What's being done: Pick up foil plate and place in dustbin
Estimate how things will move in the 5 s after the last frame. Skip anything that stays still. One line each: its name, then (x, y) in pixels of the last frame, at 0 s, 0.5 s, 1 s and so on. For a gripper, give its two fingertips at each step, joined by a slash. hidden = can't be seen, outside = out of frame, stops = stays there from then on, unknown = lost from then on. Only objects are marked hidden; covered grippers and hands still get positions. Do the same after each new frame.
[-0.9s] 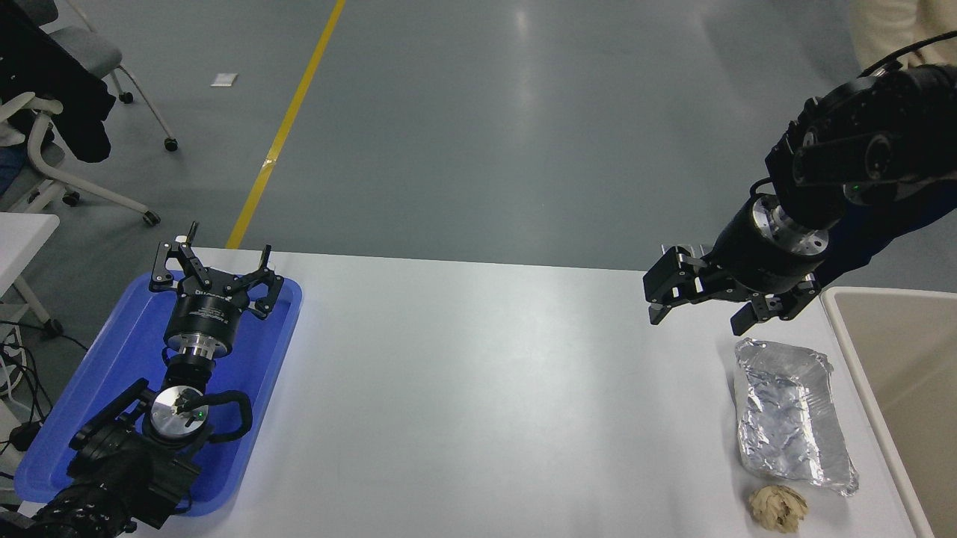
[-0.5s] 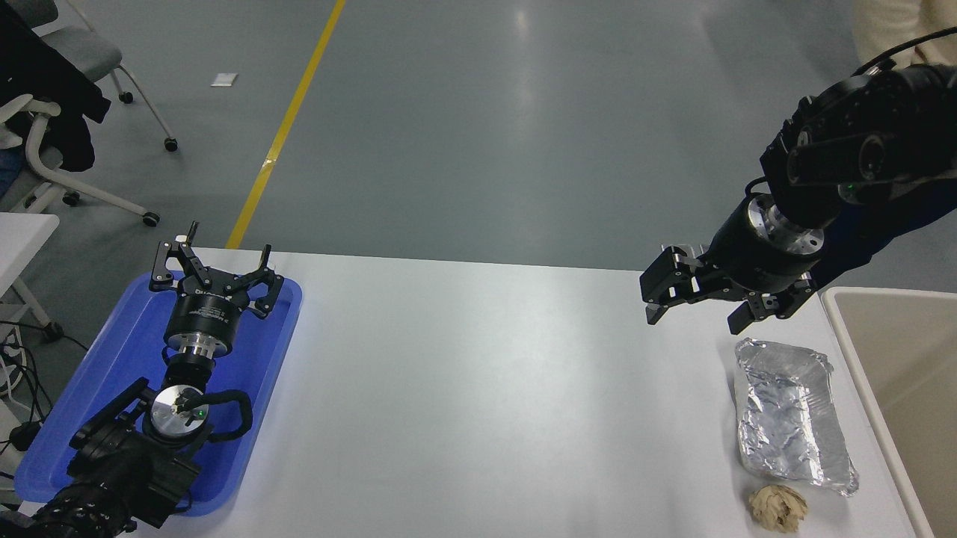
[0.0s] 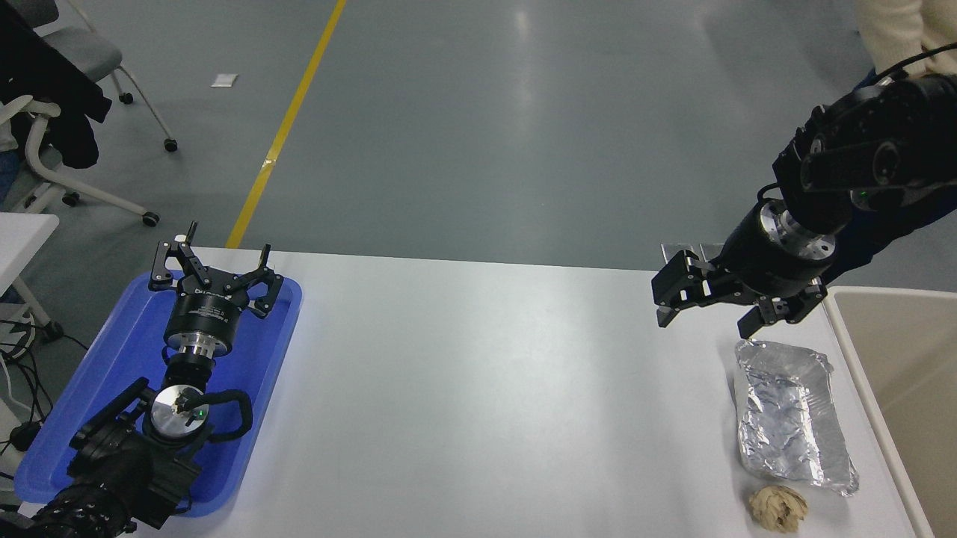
aluminium foil plate: (791, 414) (791, 414) (791, 414) (791, 414) (791, 414) (791, 414) (791, 412) (798, 393) (816, 342) (844, 297) (857, 272)
robot's right gripper: (668, 323)/(744, 332) (759, 340)/(830, 345) (862, 406)/(935, 406) (851, 411)/(920, 412) (827, 411)/(893, 416) (828, 424)/(842, 426) (829, 426)/(829, 426) (831, 408)/(831, 408) (856, 356)/(856, 356) (891, 300)/(891, 300) (916, 270)/(916, 270)

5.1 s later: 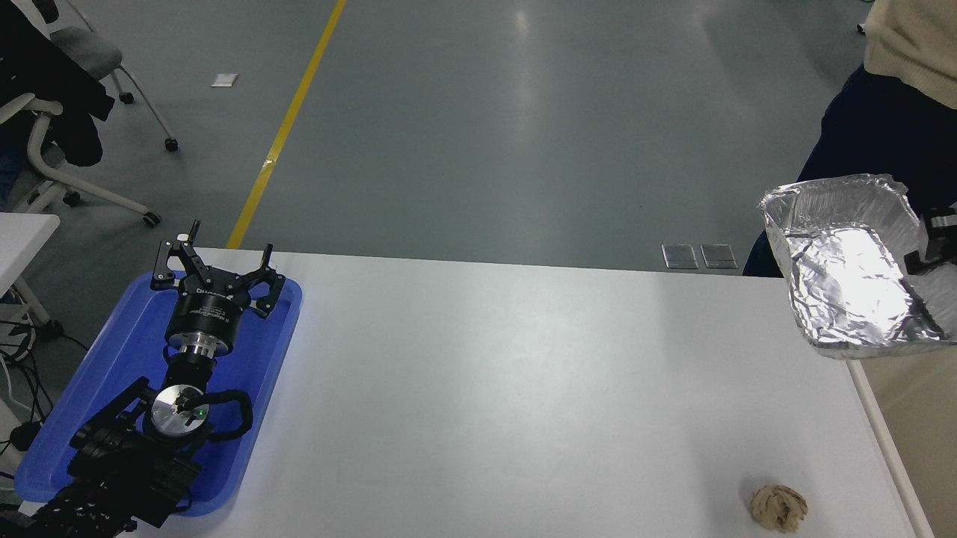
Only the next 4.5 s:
aluminium foil plate: (858, 267) (940, 276) hidden (955, 407) (945, 420) hidden hidden hidden hidden hidden
robot's right gripper: (918, 267)/(918, 267) outside outside outside outside outside (907, 345)/outside (829, 332)/(897, 339) (735, 317)/(801, 319) (656, 317)/(724, 312)

